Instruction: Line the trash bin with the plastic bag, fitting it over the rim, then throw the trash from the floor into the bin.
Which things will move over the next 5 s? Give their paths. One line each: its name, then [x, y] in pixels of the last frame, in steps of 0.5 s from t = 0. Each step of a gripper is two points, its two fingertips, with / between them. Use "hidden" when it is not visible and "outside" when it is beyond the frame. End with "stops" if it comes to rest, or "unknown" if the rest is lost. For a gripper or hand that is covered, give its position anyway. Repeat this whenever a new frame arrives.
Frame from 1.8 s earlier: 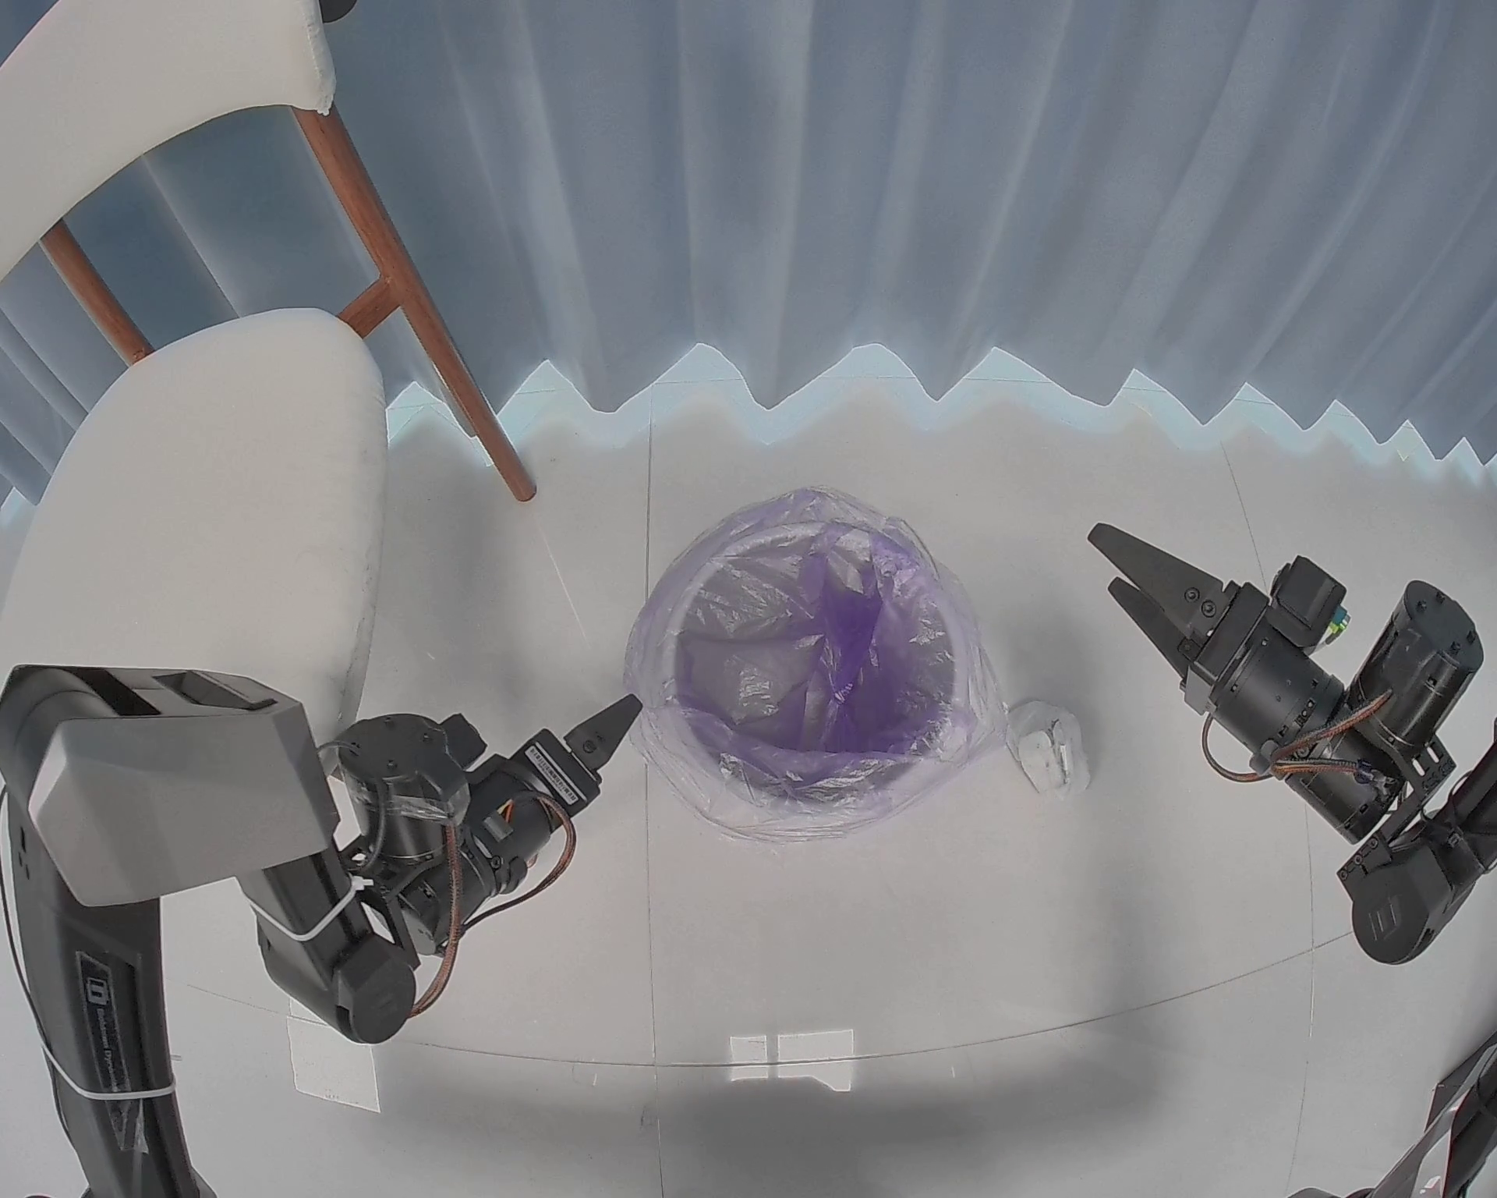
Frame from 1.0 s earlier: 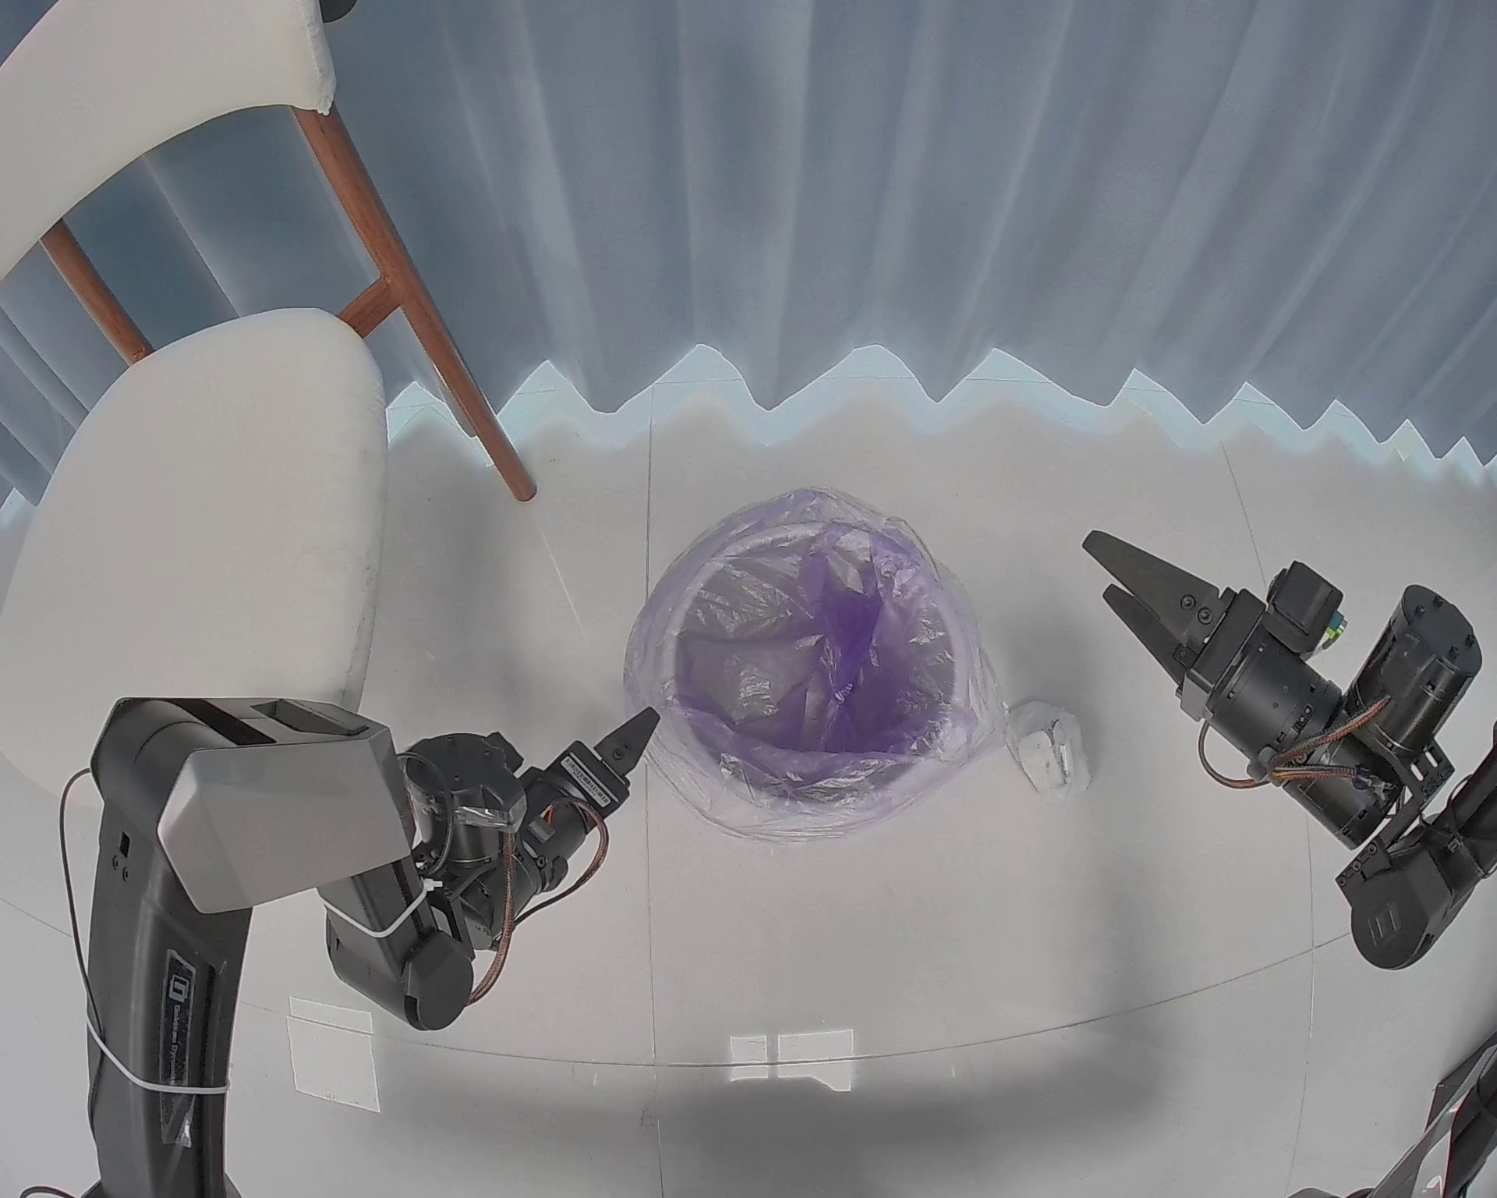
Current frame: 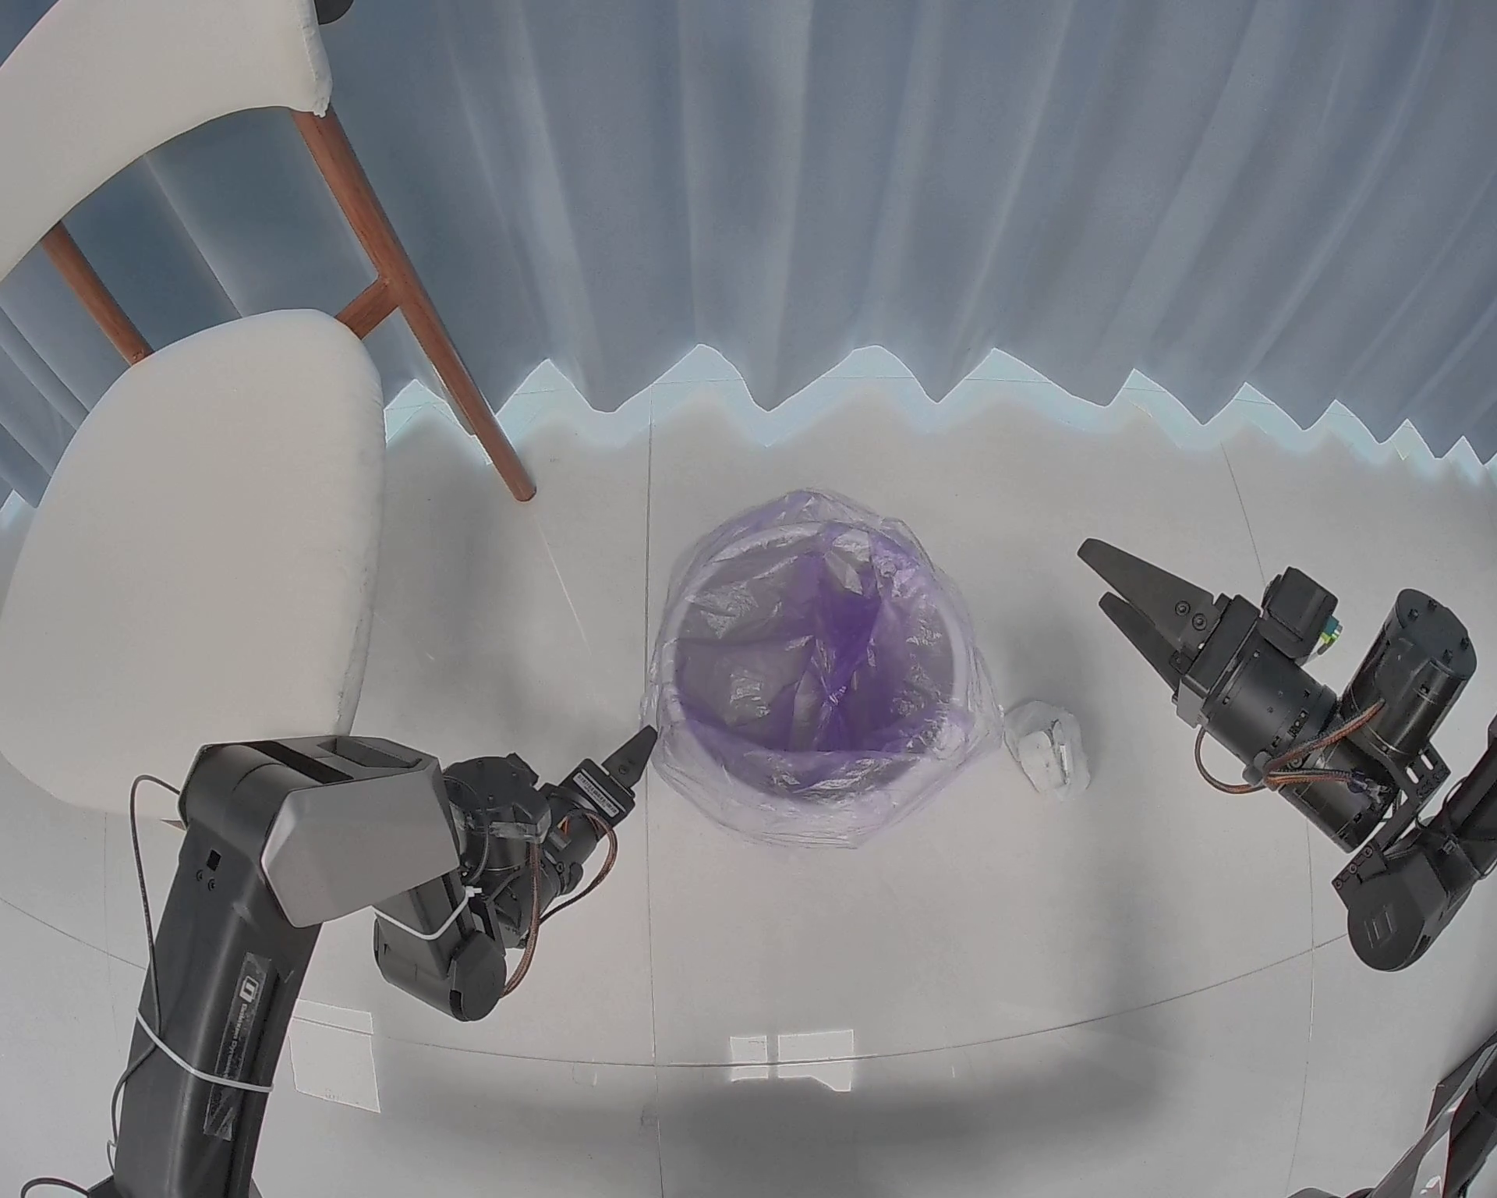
purple plastic bag: [819, 669] [821, 676] [820, 676] [819, 676] [818, 667] [815, 642] [812, 618] [812, 618] [809, 625] [799, 629] [792, 620]
round white trash bin: [814, 667] [814, 667] [814, 667] [814, 667] [814, 658] [813, 635] [812, 613] [812, 613] [805, 622] [789, 629] [785, 618]
crumpled white trash: [1048, 746] [1048, 746] [1048, 746] [1048, 746] [1048, 746] hidden hidden hidden hidden [1041, 700] [1041, 700]
robot's left gripper: [590, 784]/[646, 731] [588, 806]/[645, 754] [589, 801]/[647, 751] [567, 766]/[634, 715] [542, 611]/[618, 557] [474, 417]/[553, 366] [450, 355]/[530, 302] [458, 359]/[540, 309] [470, 373]/[560, 334] [484, 389]/[580, 359] [500, 408]/[604, 389]
robot's right gripper: [1090, 558]/[1108, 611] [1081, 569]/[1103, 620] [1080, 572]/[1102, 623] [1078, 575]/[1097, 633] [1033, 666]/[1065, 725] [942, 735]/[985, 785] [875, 678]/[920, 724] [877, 682]/[925, 728] [905, 714]/[912, 721] [904, 716]/[911, 723] [894, 703]/[921, 723]

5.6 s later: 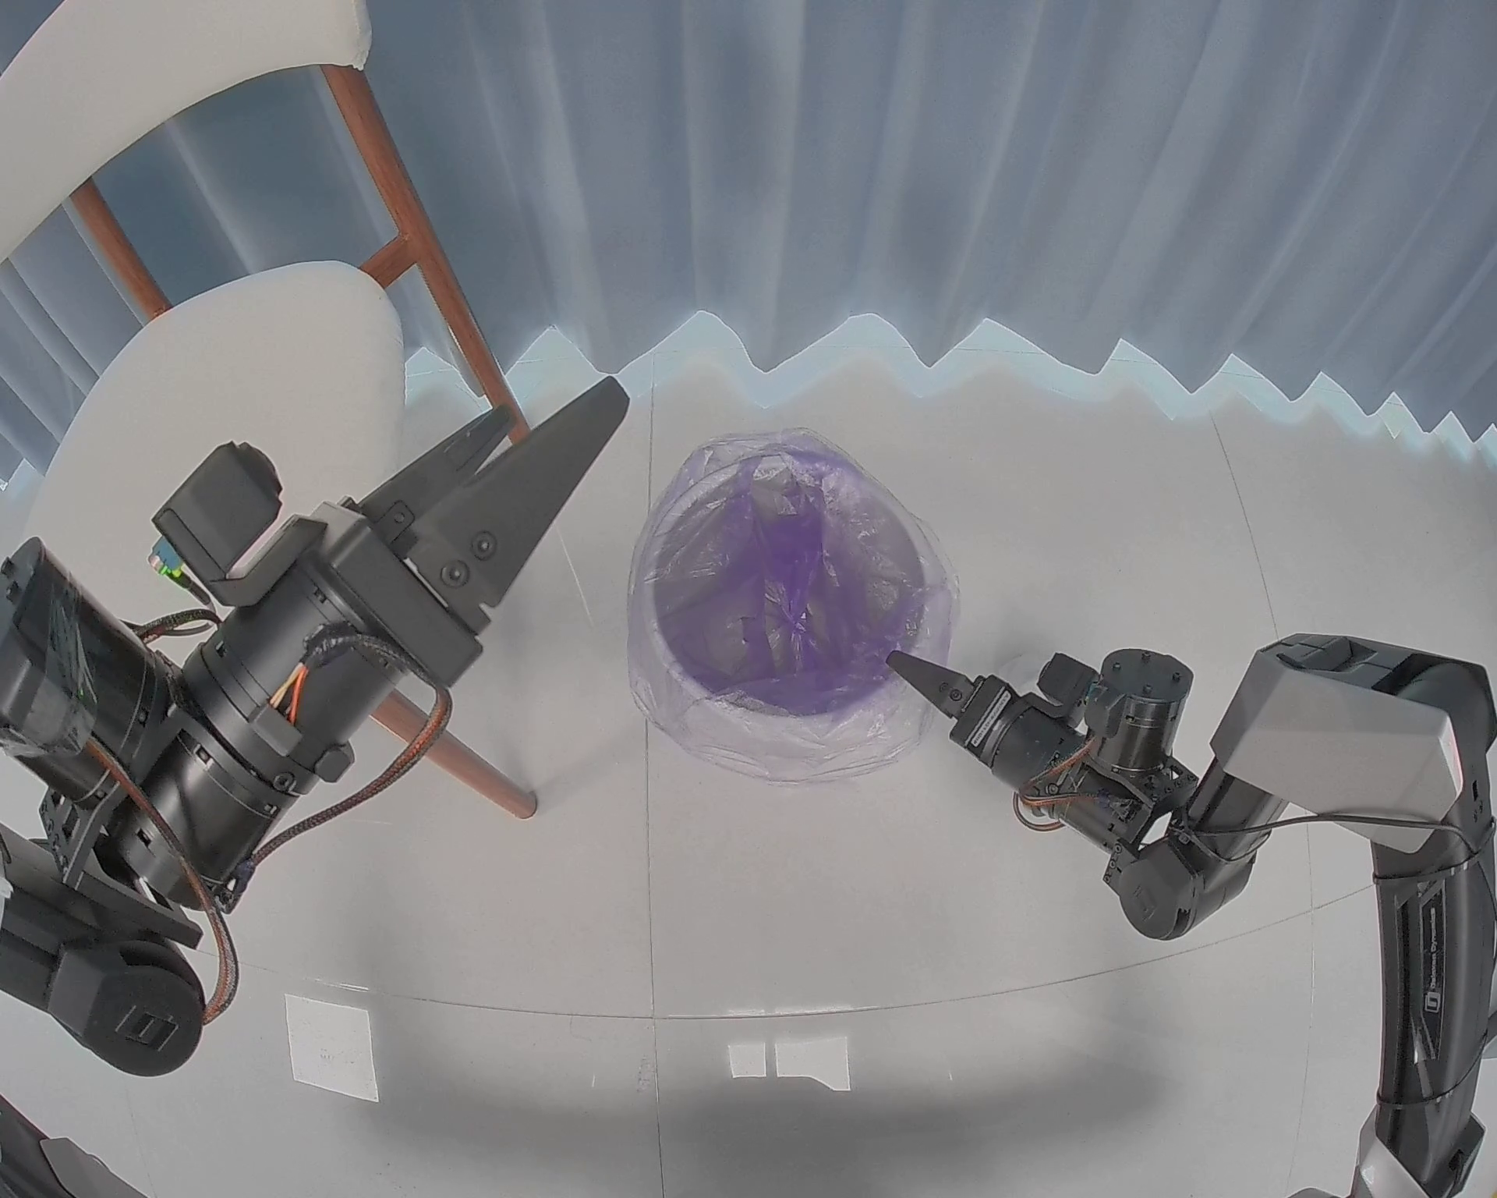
purple plastic bag: [791, 606] [791, 604] [789, 607] [783, 613] [781, 615] [778, 616] [778, 617] [786, 615] [768, 633] [749, 651] [756, 665]
round white trash bin: [788, 601] [786, 601] [779, 599] [779, 599] [779, 599] [779, 599] [780, 599] [788, 597] [770, 616] [752, 635] [758, 651]
crumpled white trash: [1041, 700] [1041, 700] [1041, 700] [1041, 700] [1041, 700] [1041, 700] [1042, 700] [1048, 700] [1035, 715] [1021, 730] [1025, 741]
robot's left gripper: [503, 412]/[608, 395] [504, 418]/[612, 407] [509, 425]/[618, 415] [514, 428]/[624, 420] [513, 424]/[624, 416] [492, 378]/[597, 353] [470, 347]/[553, 294] [461, 347]/[543, 294] [458, 352]/[542, 301] [416, 387]/[507, 339] [420, 384]/[512, 336]
robot's right gripper: [897, 664]/[949, 707] [931, 685]/[934, 687] [947, 691]/[950, 694] [923, 714]/[926, 717] [892, 712]/[919, 736] [925, 699]/[979, 762] [1009, 756]/[1073, 808] [1022, 762]/[1084, 811] [953, 724]/[1025, 759] [959, 743]/[1026, 771] [964, 734]/[1030, 762]

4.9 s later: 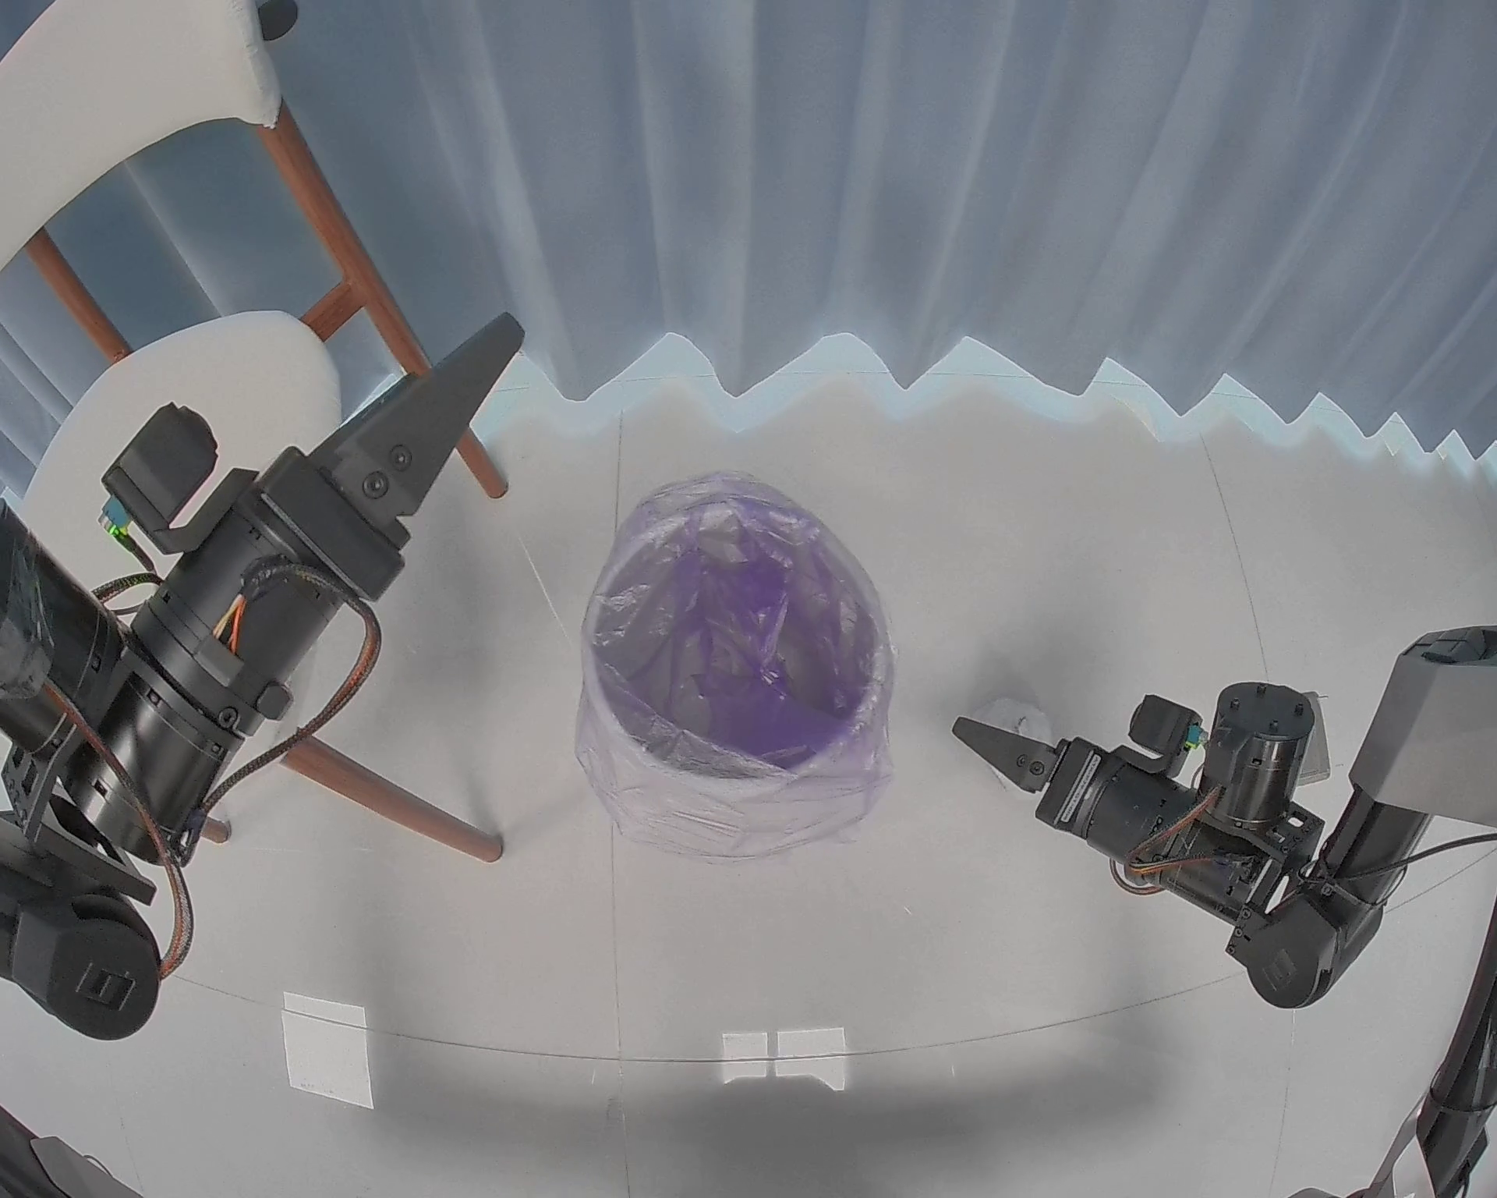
purple plastic bag: [734, 665] [824, 665] [847, 660] [847, 660] [847, 660] [847, 660] [847, 660] [845, 660] [841, 662] stops
round white trash bin: [737, 651] [829, 651] [851, 643] stops
crumpled white trash: [1010, 742] [1072, 739] [1092, 737] stops
robot's left gripper: [413, 380]/[504, 330] [509, 502]/[617, 484] [594, 814]/[686, 794] [627, 887]/[716, 869] [651, 872]/[734, 850] [697, 822]/[775, 803] [750, 806]/[753, 805] [749, 827]/[753, 826] [679, 836]/[761, 812] [634, 696]/[729, 655] [394, 334]/[414, 248]
robot's right gripper: [964, 735]/[1030, 763] [972, 724]/[1036, 753] [1008, 672]/[1067, 707] [1014, 653]/[1072, 690] [1027, 628]/[1079, 672] [1030, 624]/[1081, 668] [1030, 624]/[1082, 669] [1028, 629]/[1080, 674] [1027, 632]/[1079, 677] [1025, 645]/[1077, 688] [1017, 692]/[1075, 740]

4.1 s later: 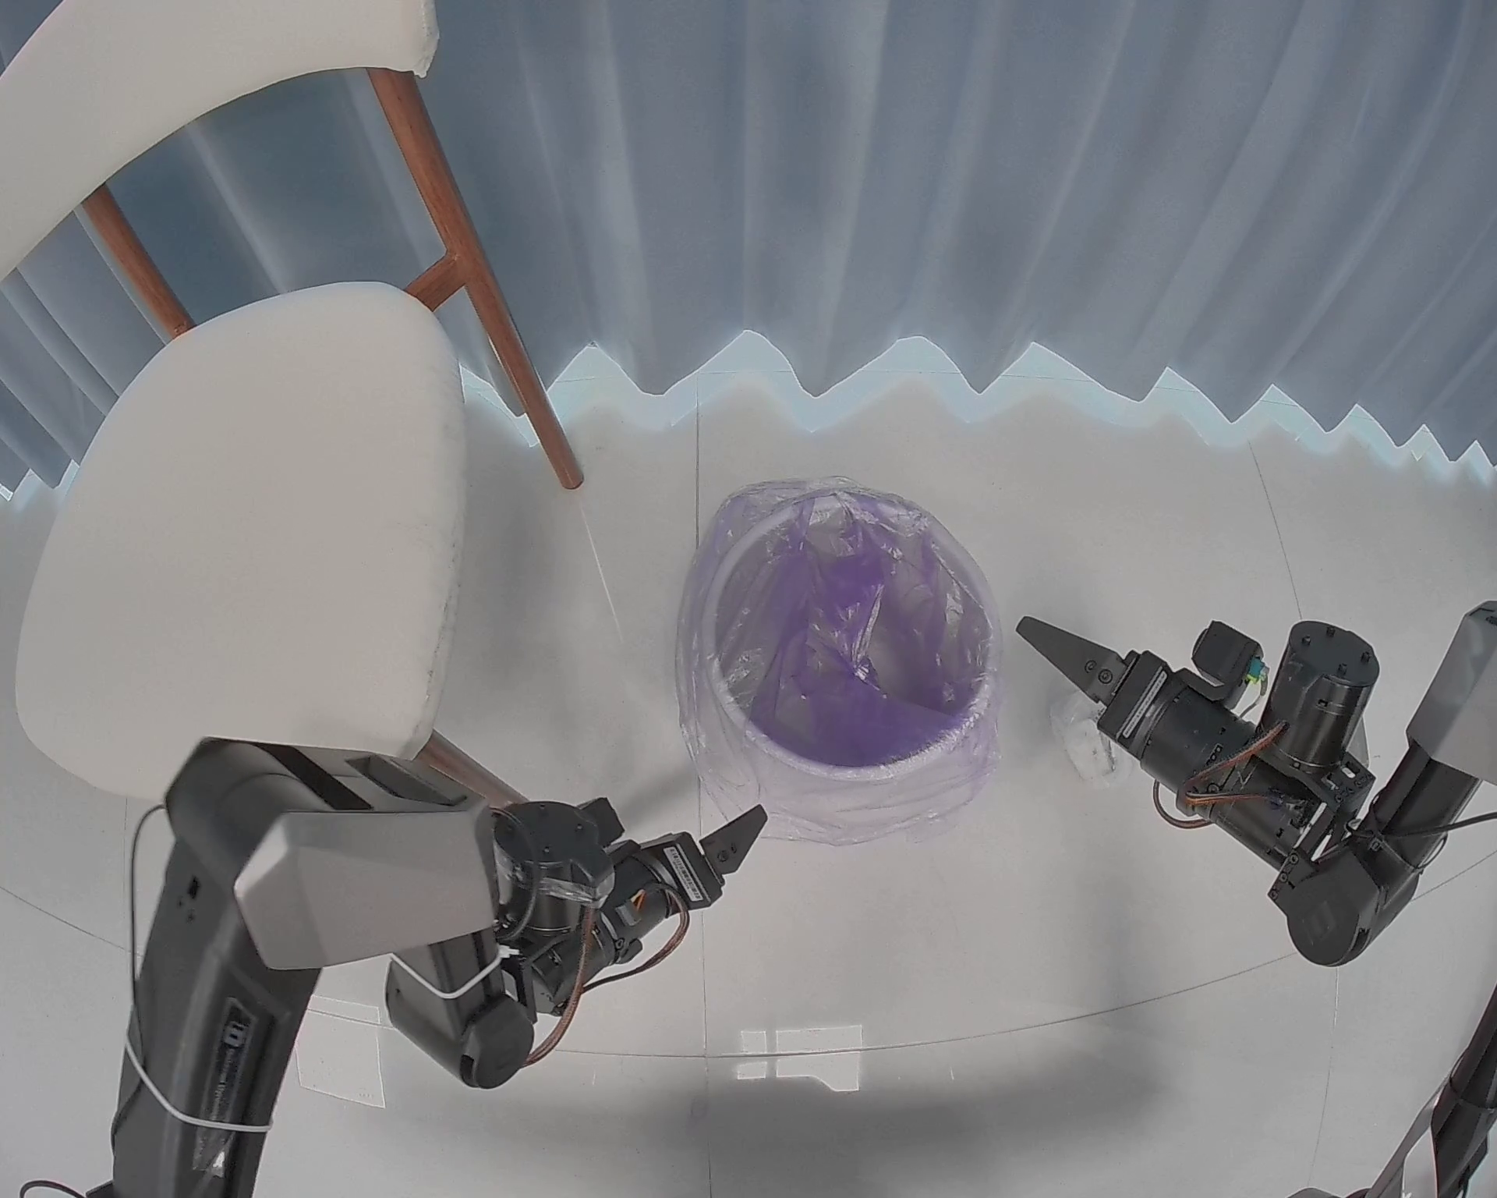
purple plastic bag: [840, 662] [834, 662] [829, 662] [823, 662] [727, 667] [683, 674] [639, 681] [613, 686] stops
round white trash bin: [851, 643] [846, 644] [840, 645] [835, 646] [727, 653] [681, 660] [634, 667] [606, 671] stops
crumpled white trash: [1092, 737] [1089, 738] [1086, 739] [1083, 739] [1008, 742] [972, 750] [936, 758] [915, 763] [915, 763] [930, 717] [968, 622]
robot's left gripper: [674, 836]/[759, 812] [607, 613]/[697, 560] [328, 311]/[339, 226] [196, 211]/[171, 124] [169, 192]/[127, 108] [156, 206]/[108, 126] [157, 236]/[109, 155] [153, 246]/[99, 166] [155, 248]/[101, 169] [157, 251]/[98, 175] [232, 345]/[186, 290]
robot's right gripper: [1028, 632]/[1080, 677] [1023, 649]/[1075, 692] [1018, 696]/[1078, 745] [1021, 685]/[1096, 727] [1019, 670]/[1102, 704] [998, 670]/[1080, 701] [921, 716]/[1009, 725] [882, 755]/[968, 760] [898, 766]/[945, 768] [934, 739]/[942, 740] [1007, 575]/[1013, 579]

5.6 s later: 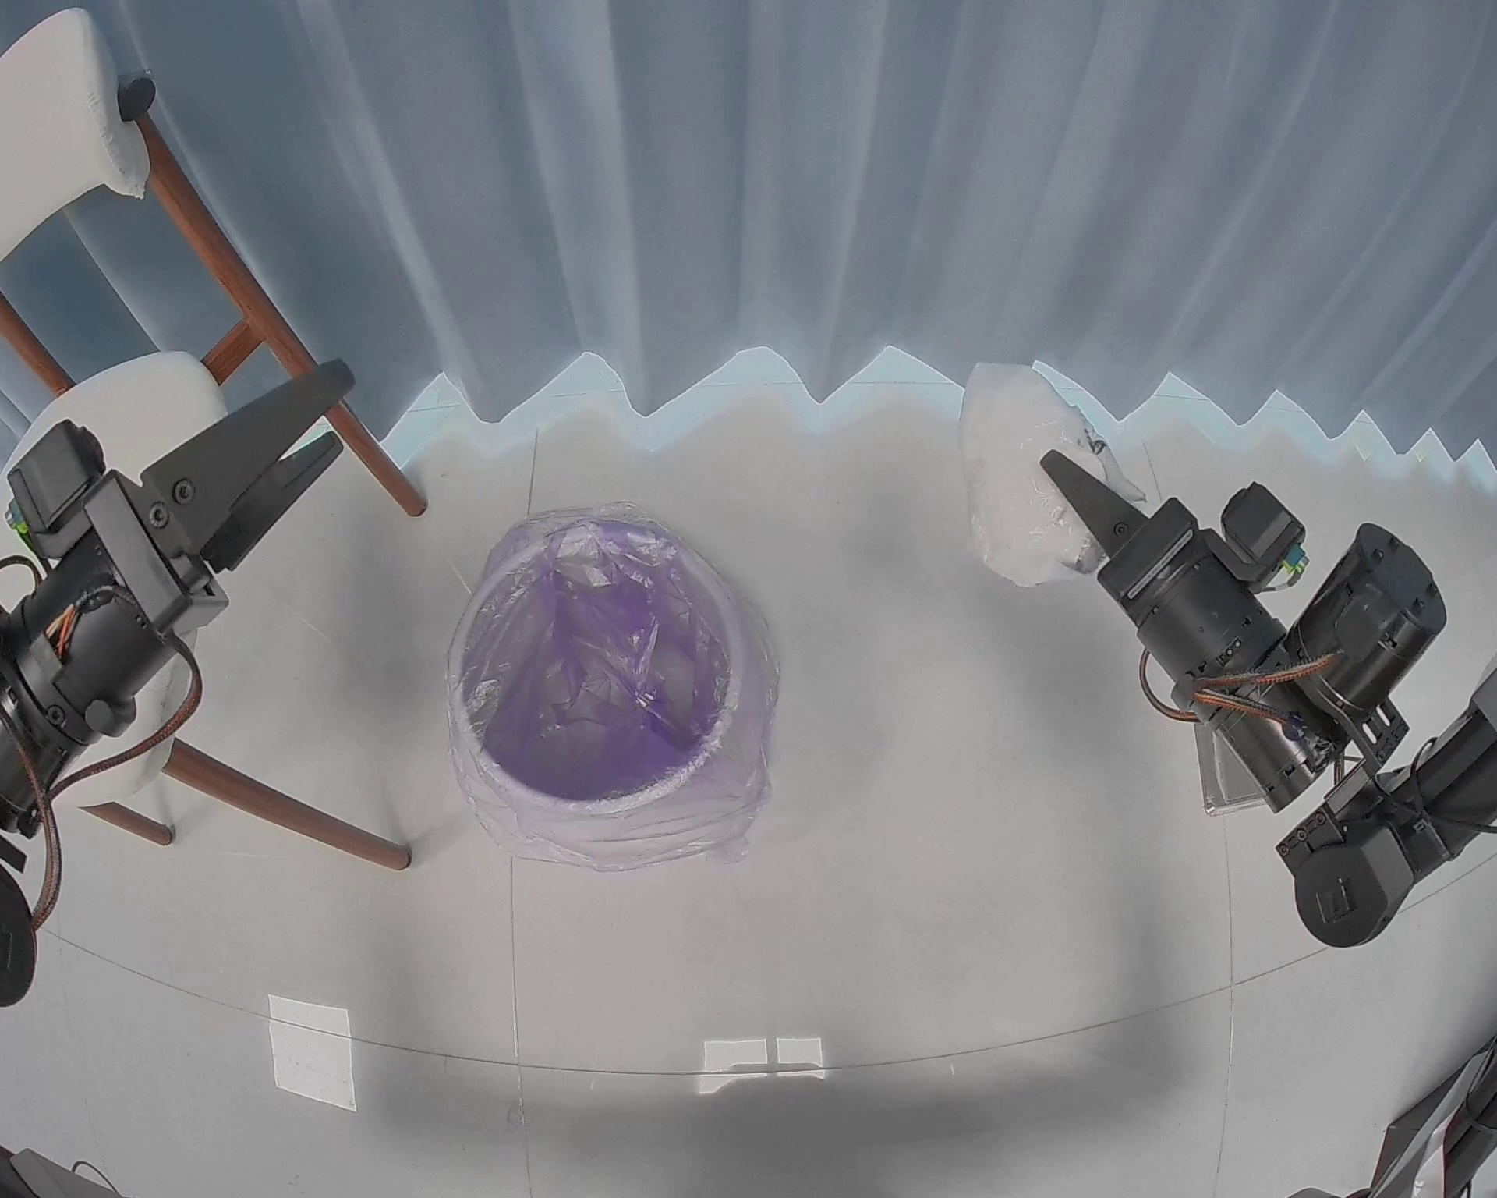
purple plastic bag: [613, 686] [688, 688] [750, 694] [763, 707] [787, 711] [807, 714] [807, 714] [808, 714] [814, 716] stops
round white trash bin: [603, 674] [685, 676] [753, 682] [768, 698] [795, 704] [816, 709] stops
crumpled white trash: [1036, 475] [1028, 491] [1021, 509] [1003, 542] [941, 583] [885, 629] [854, 669] [828, 691] [828, 707] [828, 722] [828, 735]
robot's left gripper: [331, 437]/[336, 375] [368, 448]/[388, 397] [383, 451]/[402, 404] [376, 441]/[392, 398] [355, 399]/[373, 358] [356, 393]/[379, 362] [358, 395]/[381, 365] [357, 394]/[380, 365] [280, 352]/[273, 319] [90, 549]/[60, 597] [45, 858]/[120, 945]
robot's right gripper: [1053, 468]/[1057, 474] [1038, 477]/[1043, 483] [1037, 501]/[1043, 505] [1022, 529]/[1028, 532] [962, 568]/[969, 571] [896, 629]/[903, 630] [869, 685]/[876, 685] [815, 686]/[887, 691] [927, 588]/[1015, 600] [1240, 612]/[1310, 621] [1414, 860]/[1478, 819]

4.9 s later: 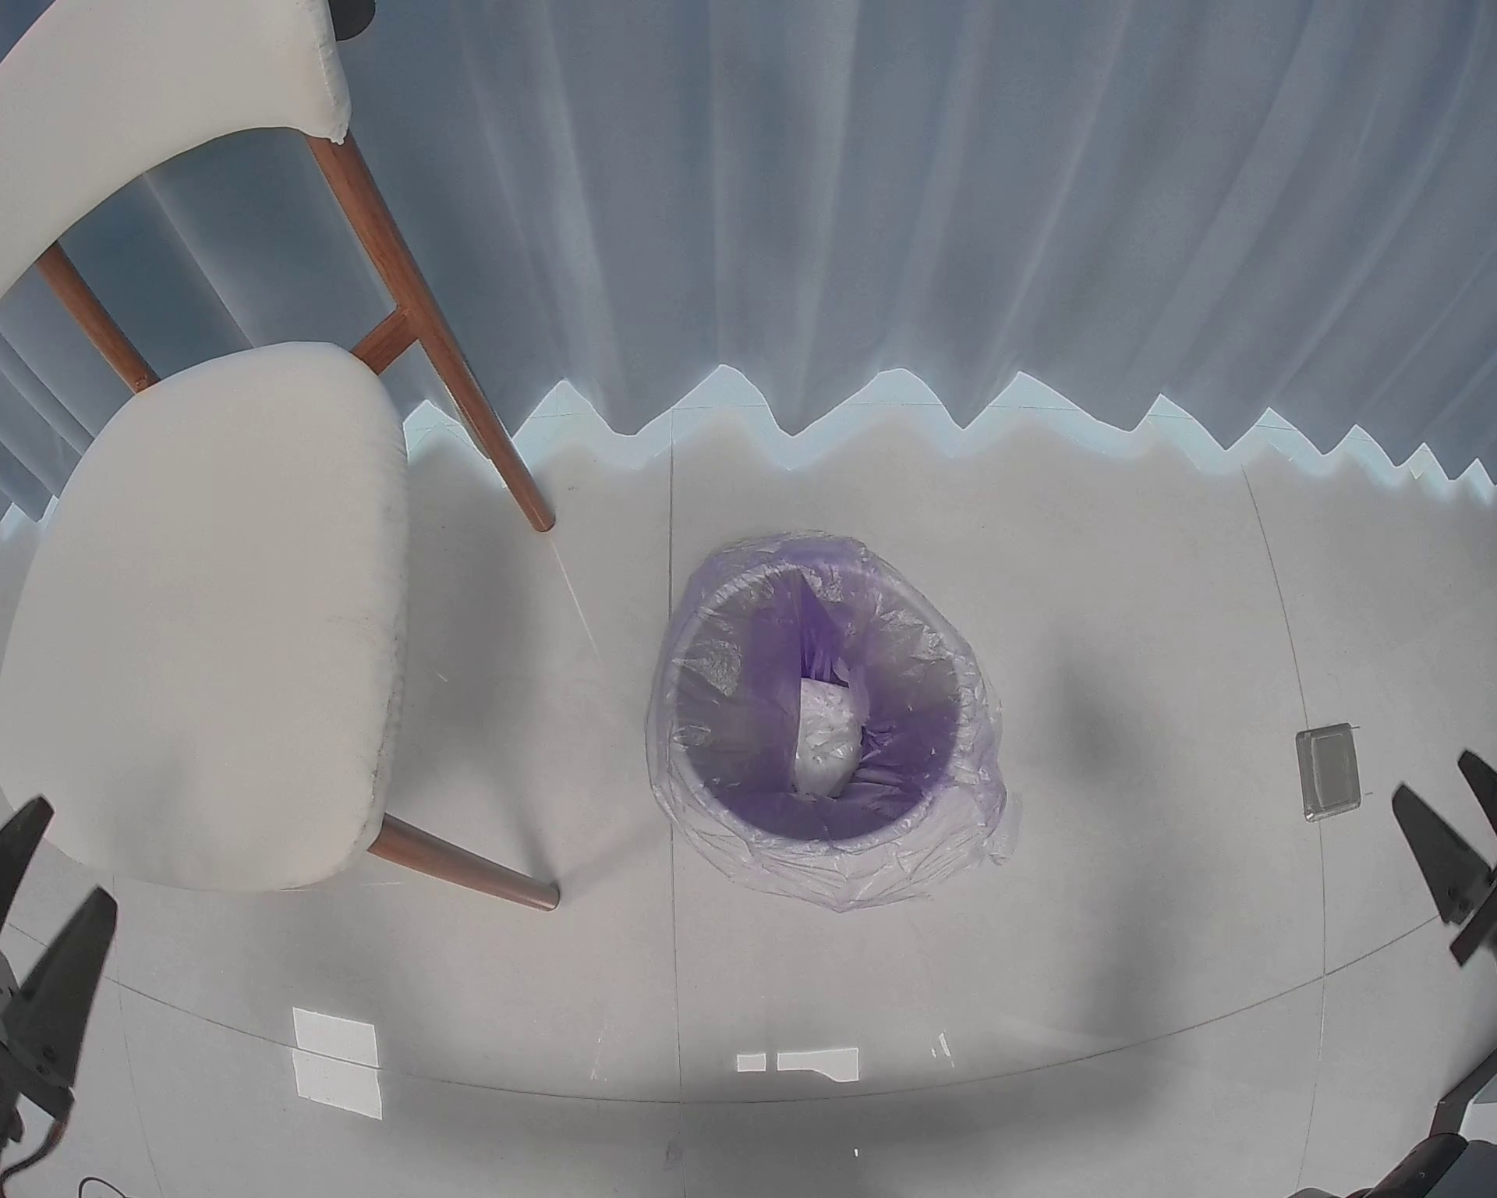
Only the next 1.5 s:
robot's left gripper: [43, 803]/[100, 900] [55, 982]/[157, 1038] [51, 997]/[153, 1043] [66, 996]/[179, 1065]
robot's right gripper: [1403, 798]/[1463, 768] [1399, 1005]/[1476, 950] [1409, 1004]/[1488, 951] [1412, 1000]/[1489, 951]

